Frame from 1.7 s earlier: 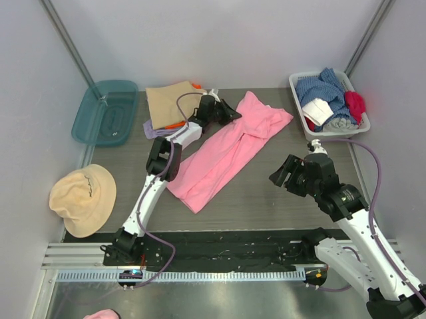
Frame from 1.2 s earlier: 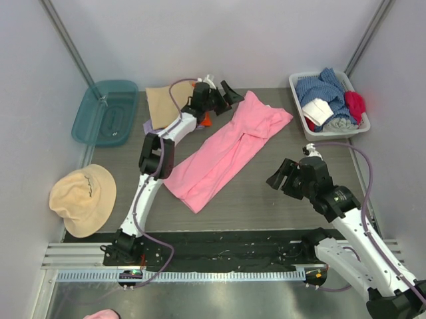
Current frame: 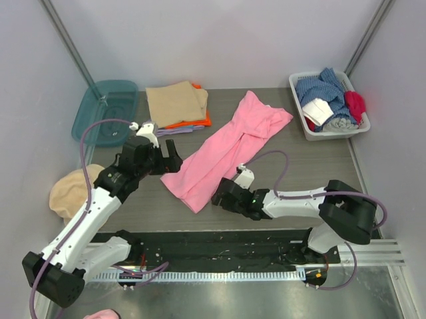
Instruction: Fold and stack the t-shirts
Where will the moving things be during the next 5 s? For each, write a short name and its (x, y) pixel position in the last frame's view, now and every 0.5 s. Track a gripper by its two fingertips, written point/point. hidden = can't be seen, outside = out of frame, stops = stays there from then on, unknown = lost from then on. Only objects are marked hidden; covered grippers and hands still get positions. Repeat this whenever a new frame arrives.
pink t-shirt: (228, 151) (228, 151) (232, 154) (242, 162) (248, 168) (249, 169) (249, 169) (249, 169) (249, 169) (247, 166) (243, 159)
robot's left gripper: (159, 162)/(182, 160) (156, 165)/(180, 163) (155, 168)/(178, 166) (160, 173)/(183, 172) (167, 173)/(189, 172) (204, 140)/(223, 140) (228, 125)/(244, 126) (231, 123)/(244, 123) (237, 124)/(238, 124) (236, 121)/(236, 121) (228, 115)/(229, 115)
robot's right gripper: (213, 197)/(227, 202) (201, 189)/(213, 196) (213, 198)/(213, 198) (243, 207)/(243, 207) (259, 211)/(269, 218) (273, 182)/(288, 193) (280, 180)/(295, 189) (281, 180)/(296, 189) (281, 181)/(296, 191) stops

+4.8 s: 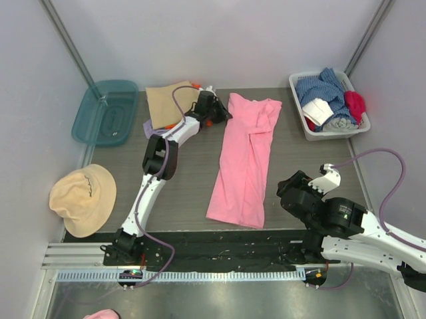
robot's left gripper: (231, 116)/(231, 116) (223, 112)/(235, 106) (224, 103)/(239, 96) (201, 190)/(219, 195) (196, 197)/(213, 201) (203, 202)/(215, 205) (208, 207)/(215, 208) (213, 206)/(219, 207) (213, 209)/(214, 209) (214, 210)/(214, 210) (217, 220)/(217, 220)
robot's right gripper: (280, 183)/(295, 193) (280, 184)/(295, 193) (274, 187)/(291, 195) (257, 204)/(277, 208) (254, 214)/(273, 218) (251, 213)/(268, 218) (250, 214)/(264, 218) (251, 215)/(261, 219) (257, 221)/(258, 222) (259, 224)/(259, 224) (261, 227)/(261, 227)

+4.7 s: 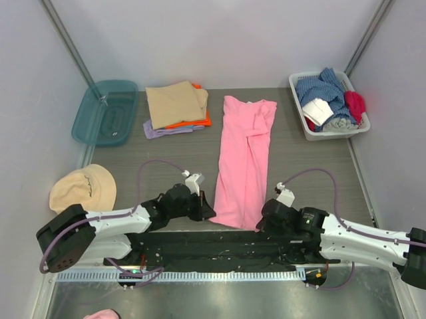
pink t-shirt: (244, 163) (244, 164) (244, 155) (244, 150) (244, 147) (244, 145) stops
robot's left gripper: (215, 213)/(215, 213) (215, 215)/(216, 215) (223, 192)/(223, 192) (226, 170)/(226, 170) (227, 155)/(228, 155) (227, 149)/(228, 149) (229, 143)/(229, 143) (212, 129)/(230, 128) (204, 154)/(221, 153) (209, 176)/(221, 176) (215, 176)/(223, 176)
robot's right gripper: (259, 227)/(259, 227) (261, 215)/(261, 215) (264, 200)/(264, 200) (266, 179)/(267, 179) (262, 163)/(262, 163) (263, 154)/(263, 154) (263, 149)/(263, 149) (263, 135)/(278, 140) (262, 154)/(278, 159) (262, 178)/(277, 183) (261, 179)/(273, 184)

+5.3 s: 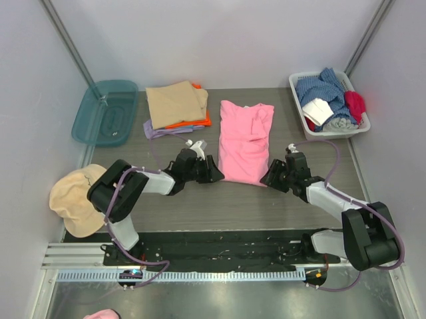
pink t-shirt: (245, 143) (245, 143) (243, 148) (240, 158) (237, 168) (232, 177) (231, 176) (230, 171) (230, 168) (230, 165) (230, 163)
robot's left gripper: (217, 176)/(224, 176) (220, 176)/(225, 175) (223, 176)/(223, 176) (218, 188)/(219, 188) (213, 203)/(213, 203) (207, 214)/(207, 214) (208, 202)/(209, 202) (208, 183)/(208, 183) (210, 166)/(210, 166) (212, 153)/(212, 153) (212, 150)/(212, 150)
robot's right gripper: (261, 181)/(270, 184) (261, 181)/(267, 184) (265, 184)/(265, 184) (269, 194)/(269, 194) (263, 209)/(263, 209) (265, 214)/(265, 214) (264, 197)/(264, 197) (256, 179)/(256, 179) (254, 161)/(254, 161) (259, 148)/(259, 148) (254, 143)/(254, 143)

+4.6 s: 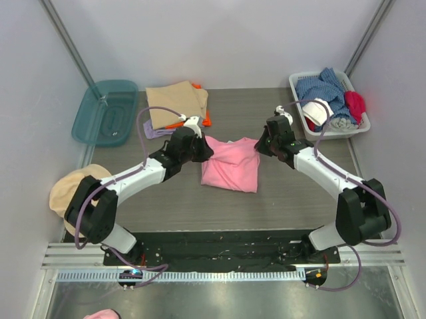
robot's left gripper: (212, 151)/(212, 151) (212, 150)/(212, 150) (199, 134)/(210, 132) (200, 144)/(212, 144) (215, 175)/(226, 176) (213, 177)/(224, 177) (211, 178)/(222, 179) (210, 178)/(221, 179) (209, 179)/(220, 180) stops
robot's right gripper: (258, 146)/(258, 146) (254, 143)/(254, 143) (256, 132)/(265, 136) (254, 129)/(266, 133) (240, 138)/(251, 141) (220, 151)/(230, 153) (216, 161)/(226, 164) (217, 147)/(227, 150) (219, 141)/(229, 145) (230, 130)/(241, 134) (235, 144)/(246, 148)

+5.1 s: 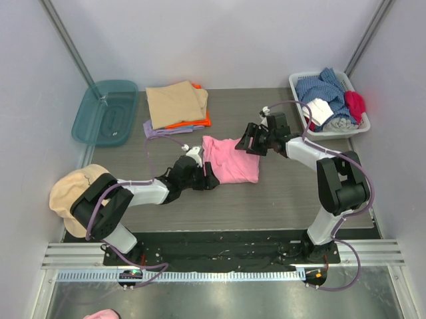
pink t-shirt: (231, 160) (231, 160) (231, 160) (231, 160) (231, 160) (232, 159) (231, 160) (227, 160) (224, 160) (221, 162) (220, 163)
robot's left gripper: (208, 181)/(218, 181) (202, 179)/(213, 180) (198, 182)/(209, 183) (201, 182)/(209, 182) (205, 178)/(212, 179) (208, 178)/(208, 178) (207, 179)/(208, 179) (202, 181)/(203, 181) (200, 182)/(200, 182) stops
robot's right gripper: (237, 147)/(247, 151) (250, 143)/(262, 147) (250, 147)/(262, 151) (250, 147)/(261, 151) (250, 147)/(261, 151) (251, 147)/(258, 150) (252, 147)/(253, 147) (250, 145)/(251, 145) (250, 141)/(250, 142) (251, 135)/(258, 138) (248, 152)/(256, 155)

